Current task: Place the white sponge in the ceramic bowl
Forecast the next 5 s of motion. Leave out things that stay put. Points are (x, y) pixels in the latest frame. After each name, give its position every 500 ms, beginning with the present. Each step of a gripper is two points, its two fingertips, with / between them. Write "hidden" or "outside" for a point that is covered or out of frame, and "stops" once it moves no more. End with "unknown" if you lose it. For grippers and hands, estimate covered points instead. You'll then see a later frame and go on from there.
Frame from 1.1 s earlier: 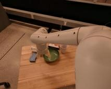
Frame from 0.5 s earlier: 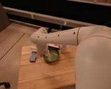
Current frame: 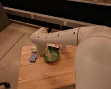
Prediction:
robot's right gripper: (39, 59)/(50, 58) (39, 59)/(50, 58) (39, 59)/(50, 58) (31, 55)/(41, 52) (26, 54)/(37, 50) (31, 54)/(41, 50) (29, 57)/(38, 54) (29, 59)/(37, 56) (30, 60)/(38, 57) (30, 60)/(36, 58) (33, 60)/(33, 59)

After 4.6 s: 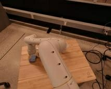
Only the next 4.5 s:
blue-gray sponge: (33, 58) (32, 57) (31, 56) (35, 53) (40, 51) (50, 52) (54, 50) (53, 49) (52, 49) (52, 48)
robot's right gripper: (31, 60)/(35, 59) (33, 59)/(33, 59) (31, 57)/(31, 57) (31, 53)/(32, 53) (41, 52)/(42, 52) (50, 53)/(51, 53) (56, 52)/(56, 51) (51, 49)/(52, 49) (50, 50)/(53, 49) (47, 51)/(55, 48)

